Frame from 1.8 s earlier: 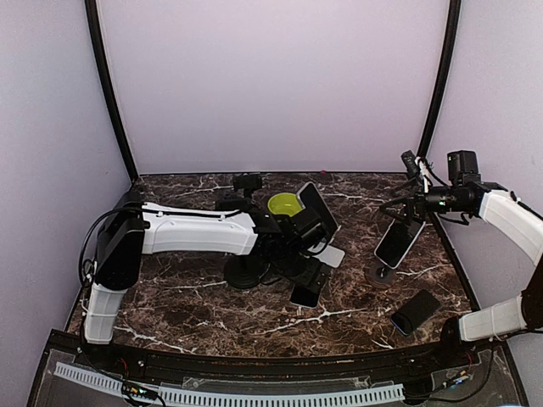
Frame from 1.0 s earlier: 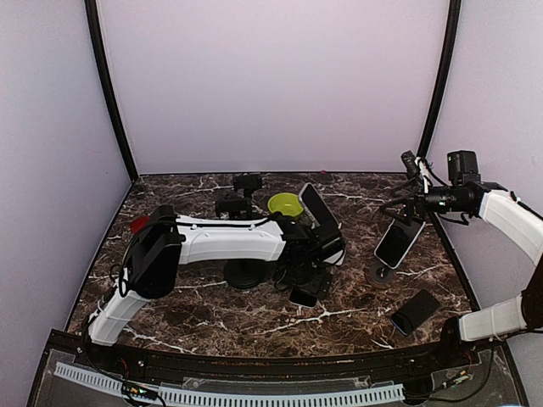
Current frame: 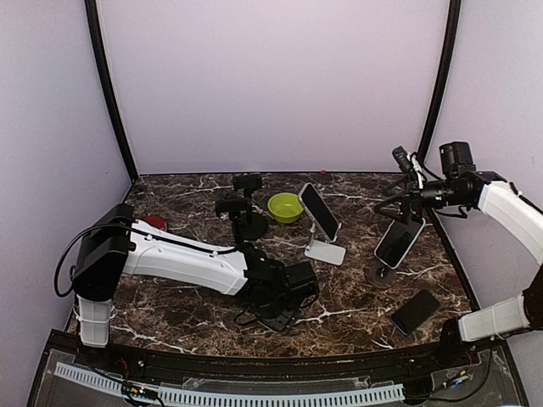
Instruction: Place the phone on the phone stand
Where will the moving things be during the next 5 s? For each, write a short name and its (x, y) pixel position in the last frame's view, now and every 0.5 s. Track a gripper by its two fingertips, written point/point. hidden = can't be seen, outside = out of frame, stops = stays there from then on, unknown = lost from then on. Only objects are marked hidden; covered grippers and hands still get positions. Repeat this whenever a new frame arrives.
black phone with silver edge: (284, 312) (301, 268) (317, 224) (324, 176) (324, 165) (329, 178) (330, 198) (325, 220) (309, 234) (247, 230) (200, 229)
robot's left gripper: (263, 309)/(287, 324) (263, 293)/(286, 314) (280, 242)/(309, 263) (300, 185)/(334, 196) (302, 185)/(337, 196) (305, 180)/(341, 200) (308, 192)/(327, 209) (321, 207)/(323, 209) (304, 225)/(305, 228) (224, 215)/(225, 218) (189, 219)/(189, 222)
robot's right gripper: (375, 209)/(382, 193) (374, 199)/(379, 183) (359, 194)/(363, 184) (340, 172)/(340, 169) (334, 162)/(334, 162) (339, 164)/(339, 163) (337, 192)/(336, 190) (334, 206)/(332, 203) (336, 207)/(325, 189) (285, 196)/(284, 182) (255, 208)/(255, 196)

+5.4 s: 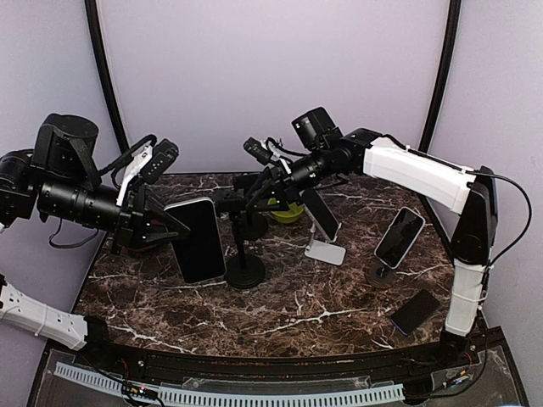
black phone with silver edge: (196, 240) (191, 235) (200, 228) (227, 207) (243, 180) (242, 172) (239, 177) (218, 185) (199, 192) stops
robot's left gripper: (187, 229)/(187, 232) (182, 225)/(182, 228) (184, 217)/(185, 220) (217, 196)/(218, 199) (233, 164)/(235, 166) (235, 150)/(246, 164) (241, 158)/(242, 160) (204, 171)/(206, 173) (199, 180)/(200, 183) stops
robot's right gripper: (248, 209)/(247, 200) (247, 210)/(247, 203) (248, 213)/(247, 202) (269, 195)/(262, 174) (273, 204)/(266, 194) (268, 201)/(266, 199) (269, 203)/(262, 192) (258, 210)/(255, 193) (249, 214)/(249, 202) stops

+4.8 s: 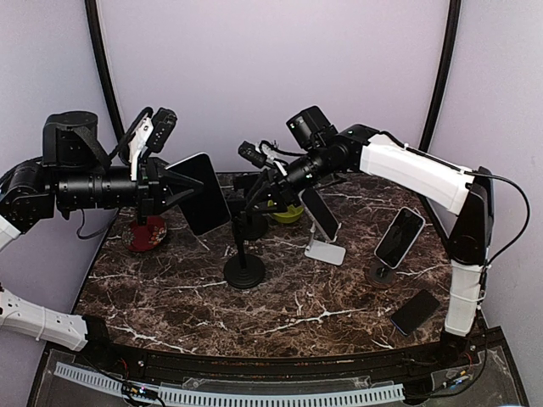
black phone with silver edge: (199, 193) (218, 199) (249, 209) (269, 216) (262, 218) (264, 220) (262, 222) (251, 219) (250, 217) (250, 216) (205, 197)
black round-base phone stand: (241, 244) (246, 251) (257, 264) (264, 273) (264, 273) (264, 273) (264, 272) (263, 268) (264, 265) (265, 265) (216, 244)
robot's left gripper: (200, 183)/(201, 185) (212, 191)/(213, 193) (258, 207)/(258, 209) (269, 202)/(269, 204) (263, 206)/(263, 208) (264, 208)/(264, 210) (265, 211)/(265, 213) (248, 212)/(248, 214) (247, 208)/(247, 210) (250, 206)/(251, 208) (206, 188)/(207, 190)
robot's right gripper: (247, 212)/(247, 203) (246, 208)/(246, 203) (269, 226)/(267, 220) (276, 233)/(273, 228) (276, 233)/(273, 227) (276, 231)/(273, 225) (279, 232)/(275, 225) (276, 231)/(273, 224) (275, 228)/(272, 221) (279, 238)/(270, 219) (294, 205)/(289, 186)

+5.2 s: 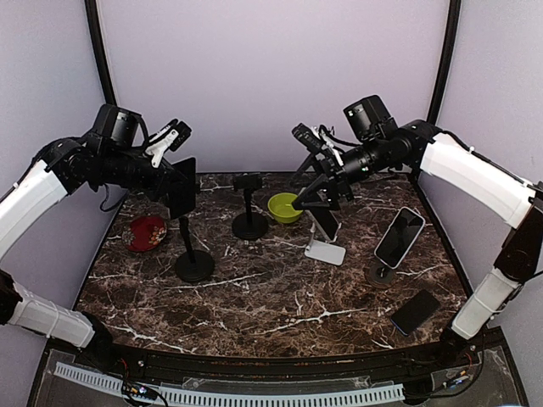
black phone with silver edge: (181, 187) (167, 179) (170, 183) (169, 186) stops
black round-base phone stand: (189, 233) (176, 224) stops
black round-base phone stand: (249, 208) (249, 208) (249, 208) (249, 208) (249, 208) (249, 209) (250, 211) (256, 227) (268, 256) (274, 273) (275, 273)
robot's left gripper: (182, 179)/(184, 181) (166, 170)/(168, 171) (168, 175)/(170, 175) (161, 161)/(174, 165) (151, 134)/(169, 136) (176, 146)/(185, 146) (178, 154)/(188, 154) (181, 155)/(191, 155) (183, 156)/(193, 156) (199, 167)/(209, 169) (231, 177)/(244, 189)
robot's right gripper: (294, 206)/(289, 186) (297, 206)/(292, 186) (297, 206)/(292, 185) (297, 206)/(293, 186) (273, 195)/(280, 178) (255, 191)/(263, 178) (252, 186)/(255, 181) (253, 200)/(255, 196) (271, 235)/(270, 229) (288, 240)/(281, 222) (364, 283)/(355, 250)

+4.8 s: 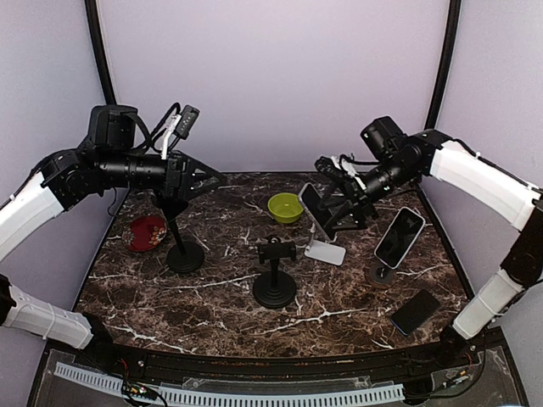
blue phone: (415, 312) (415, 312) (415, 312) (415, 313) (407, 316) (334, 338) (328, 334) (328, 334) (328, 334) (327, 334) (322, 338)
robot's left gripper: (213, 173)/(225, 180) (258, 192)/(273, 209) (265, 194)/(279, 212) (263, 196)/(277, 215) (263, 195)/(277, 215) (241, 185)/(255, 207) (235, 215)/(249, 235) (242, 291)/(254, 318) (246, 296)/(261, 317) (245, 294)/(262, 313) (255, 307)/(273, 321)
robot's right gripper: (326, 231)/(320, 210) (400, 322)/(386, 290) (417, 327)/(400, 297) (423, 332)/(405, 304) (408, 329)/(393, 307) (337, 347)/(314, 330) (353, 346)/(324, 319) (359, 326)/(343, 291) (350, 325)/(328, 296) (350, 326)/(327, 307) (347, 326)/(325, 306)

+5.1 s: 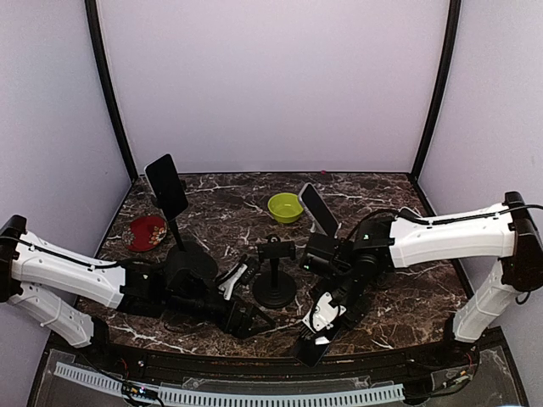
blue phone: (321, 338) (313, 337) (309, 336) (304, 332) (298, 324) (292, 316) (285, 308) (271, 264) (269, 251) (265, 237) (265, 212)
robot's left gripper: (257, 315)/(274, 326) (260, 320)/(276, 332) (275, 322)/(284, 337) (285, 321)/(288, 335) (286, 318)/(286, 334) (282, 320)/(283, 336) (259, 302)/(260, 326) (251, 278)/(258, 305) (251, 259)/(257, 278) (252, 256)/(253, 259) (258, 232)/(260, 232)
robot's right gripper: (342, 327)/(320, 305) (334, 328)/(311, 305) (324, 331)/(300, 306) (310, 331)/(287, 307) (308, 331)/(291, 312) (309, 325)/(305, 321) (294, 306)/(292, 302) (290, 256)/(288, 253) (289, 248)/(287, 244) (294, 256)/(282, 224) (320, 209)/(315, 174)

